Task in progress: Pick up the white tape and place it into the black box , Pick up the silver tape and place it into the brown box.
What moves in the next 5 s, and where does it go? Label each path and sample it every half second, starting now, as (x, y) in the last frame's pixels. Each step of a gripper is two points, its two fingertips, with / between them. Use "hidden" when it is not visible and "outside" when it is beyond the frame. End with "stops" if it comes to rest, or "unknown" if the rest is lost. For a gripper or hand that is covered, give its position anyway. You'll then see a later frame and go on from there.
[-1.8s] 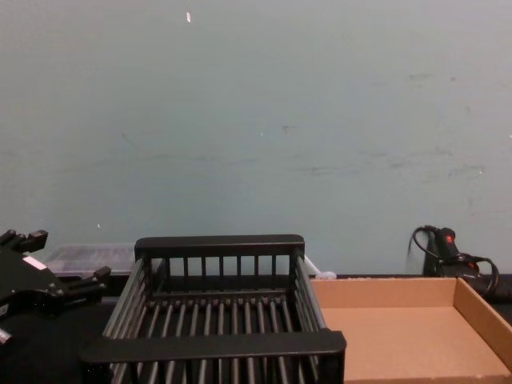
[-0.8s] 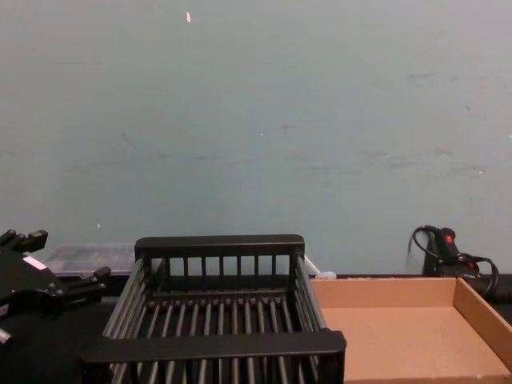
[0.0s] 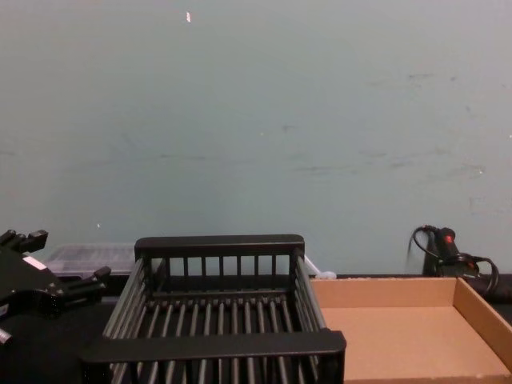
silver tape roll: hidden hidden (501, 382) (495, 369) (486, 353) (482, 357) (478, 361) stops
right gripper: outside outside outside outside (490, 334)/(502, 325) (484, 331)/(500, 321) (478, 328)/(499, 316) (470, 326)/(500, 311) (461, 329)/(509, 309) (459, 324)/(510, 302) (456, 323)/(510, 301)

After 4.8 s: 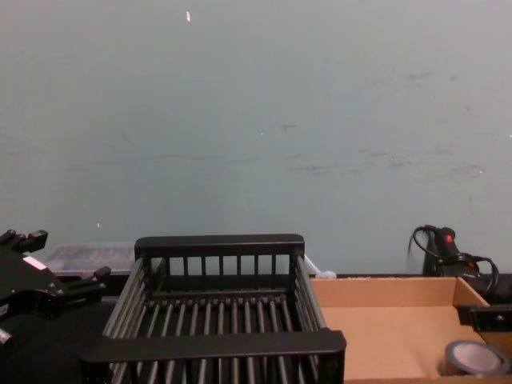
right gripper: (461, 315)/(510, 293) (449, 334)/(509, 314) (437, 353)/(506, 335) (425, 372)/(504, 357) outside outside outside outside outside outside outside

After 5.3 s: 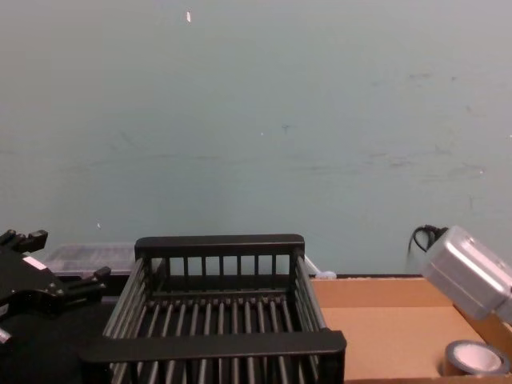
white tape roll: hidden hidden hidden hidden hidden hidden (383, 360) (357, 339) (320, 313) (291, 295) (269, 290)
right gripper: outside outside outside outside (460, 380)/(468, 374) (431, 360)/(440, 351) (394, 331)/(403, 320) (368, 309)/(375, 299) (332, 284)/(340, 276) (305, 268)/(312, 261) (282, 265)/(290, 258)

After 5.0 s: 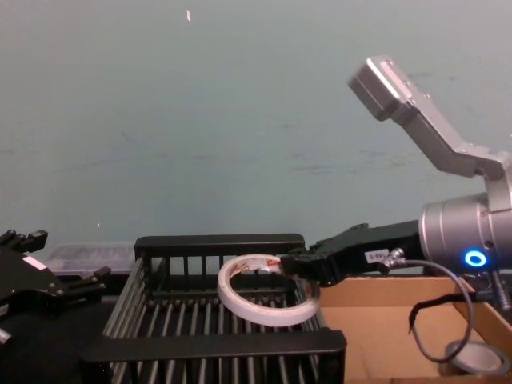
white tape roll: (269, 290) (265, 285) (264, 360) stops
right gripper: (282, 265)/(290, 258) (279, 260)/(287, 254) (274, 263)/(291, 251) (266, 269)/(298, 246) (259, 274)/(304, 242) (288, 252)/(335, 222) (352, 247)/(404, 214) (410, 289)/(469, 253) (436, 305)/(497, 268) stops

